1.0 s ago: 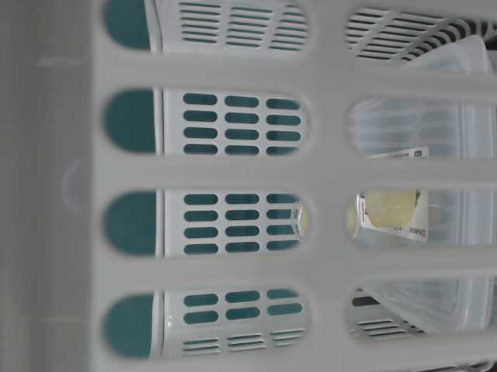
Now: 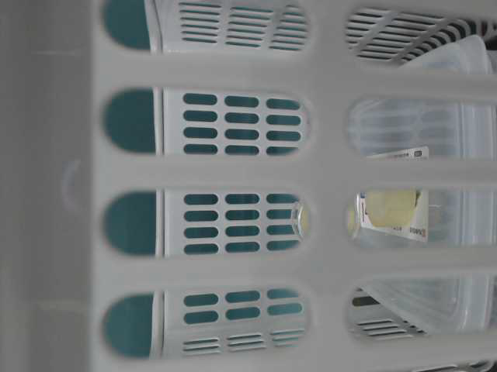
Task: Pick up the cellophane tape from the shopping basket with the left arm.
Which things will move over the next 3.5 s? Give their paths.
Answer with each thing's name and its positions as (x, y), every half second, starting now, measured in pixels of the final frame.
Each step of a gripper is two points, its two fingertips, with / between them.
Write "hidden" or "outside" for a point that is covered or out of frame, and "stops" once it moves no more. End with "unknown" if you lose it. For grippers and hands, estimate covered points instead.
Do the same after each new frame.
yellowish cellophane tape roll: (391, 204) (391, 204) (391, 204) (392, 203) hidden hidden hidden (84, 208)
black robot gripper: outside (251, 201)/(239, 197) (343, 191)/(322, 191) (419, 195)/(397, 194) outside outside outside outside

